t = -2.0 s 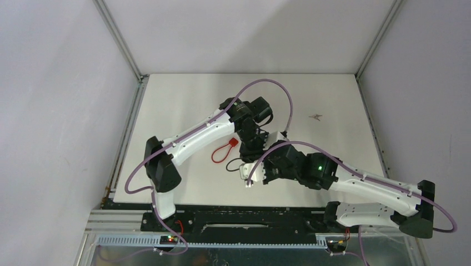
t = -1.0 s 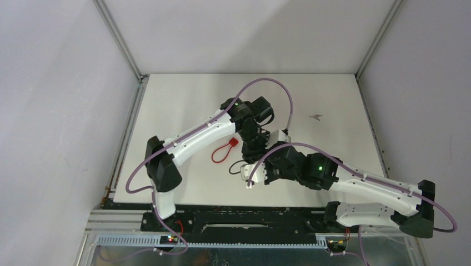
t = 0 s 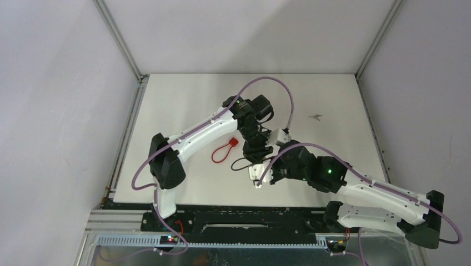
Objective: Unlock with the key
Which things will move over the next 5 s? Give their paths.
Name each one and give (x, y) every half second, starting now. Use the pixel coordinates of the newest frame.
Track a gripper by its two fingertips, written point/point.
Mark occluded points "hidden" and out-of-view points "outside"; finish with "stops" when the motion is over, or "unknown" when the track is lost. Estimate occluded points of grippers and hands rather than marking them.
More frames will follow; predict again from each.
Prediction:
robot's right gripper: (265, 161)/(265, 161) (265, 161)/(265, 161) (265, 161)/(265, 161) (265, 159)/(265, 159) (275, 153)/(275, 153) (273, 163)/(273, 163) (267, 174)/(267, 174) (269, 168)/(269, 168) stops

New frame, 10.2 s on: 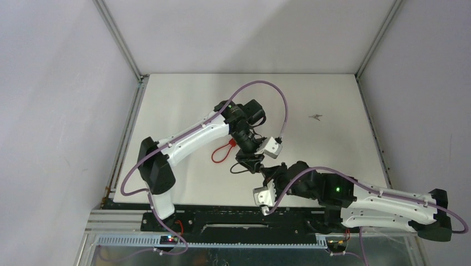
small silver key: (262, 169) (262, 169) (261, 169) (261, 168) (266, 165) (269, 164) (274, 165) (274, 164) (274, 163) (273, 162) (270, 161)
robot's left gripper: (259, 167)/(255, 173) (261, 165)/(257, 171) (257, 169)/(254, 174) (256, 167)/(253, 173) (261, 165)/(258, 171) (265, 164)/(262, 169) stops
robot's right gripper: (261, 170)/(261, 170) (263, 166)/(263, 166) (259, 171)/(259, 171) (258, 169)/(258, 169) (264, 166)/(264, 159) (268, 171)/(268, 161) (275, 167)/(276, 156) (275, 166)/(275, 160) (274, 164)/(274, 160) (273, 161)/(273, 161) (271, 160)/(271, 160)

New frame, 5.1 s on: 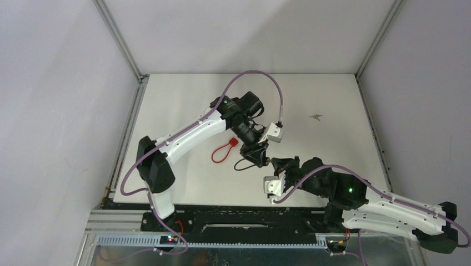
black cable lock: (252, 163) (250, 163) (245, 162) (243, 159) (246, 158) (250, 160) (252, 162) (256, 162) (260, 159) stops
small silver key: (270, 161) (267, 161) (264, 160) (262, 160) (266, 159) (270, 160) (271, 162) (274, 162) (279, 159) stops
robot's left gripper: (264, 161)/(262, 167) (262, 161)/(260, 167) (257, 162)/(255, 167) (256, 159)/(255, 164) (261, 158)/(259, 163) (265, 160)/(263, 164) (266, 163)/(264, 167) (270, 161)/(268, 165) (274, 159)/(272, 163) stops
robot's right gripper: (271, 160)/(271, 160) (268, 160)/(268, 160) (263, 161)/(263, 161) (262, 159)/(262, 159) (266, 158)/(266, 158) (270, 160)/(270, 160) (269, 163)/(269, 163) (273, 161)/(273, 156) (276, 162)/(278, 151) (283, 158)/(285, 149) (280, 160)/(281, 155)

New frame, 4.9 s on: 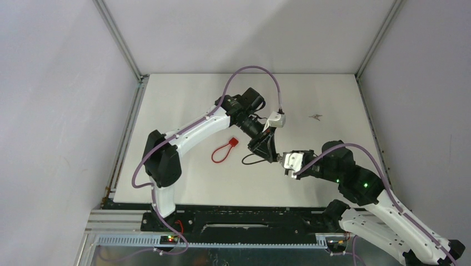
robot's right gripper: (281, 160)/(282, 154) (279, 158)/(279, 157) (276, 159)/(276, 159) (273, 155)/(273, 155) (273, 151)/(273, 151) (277, 145)/(277, 143) (285, 156)/(286, 148) (280, 160)/(281, 155) (280, 155)/(280, 155) stops

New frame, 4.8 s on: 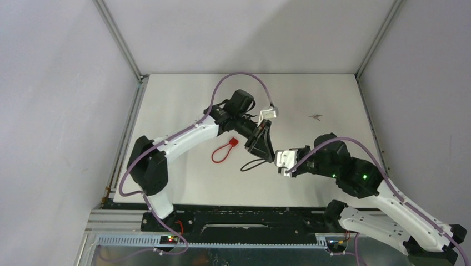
black cable lock: (260, 162) (259, 158) (262, 156) (263, 157) (261, 159) (260, 159) (260, 159) (259, 159) (262, 157) (266, 155) (266, 154)
small silver key: (277, 157) (278, 153) (280, 150) (281, 151) hidden hidden hidden hidden (281, 152) (284, 151) (285, 149)
robot's left gripper: (275, 158)/(273, 161) (271, 153)/(272, 159) (272, 151)/(273, 156) (275, 152)/(276, 158) (275, 154)/(275, 160) (274, 155)/(274, 160) (274, 156)/(274, 161) (273, 156)/(273, 162) (274, 151)/(273, 157) (278, 149)/(278, 155) (265, 149)/(266, 153)
robot's right gripper: (278, 155)/(278, 155) (278, 152)/(278, 152) (279, 150)/(280, 148) (282, 158)/(282, 150) (282, 156)/(282, 149) (280, 155)/(280, 149) (278, 155)/(278, 153) (278, 155)/(278, 155) (281, 151)/(281, 151) (288, 149)/(288, 149) (298, 146)/(298, 146)

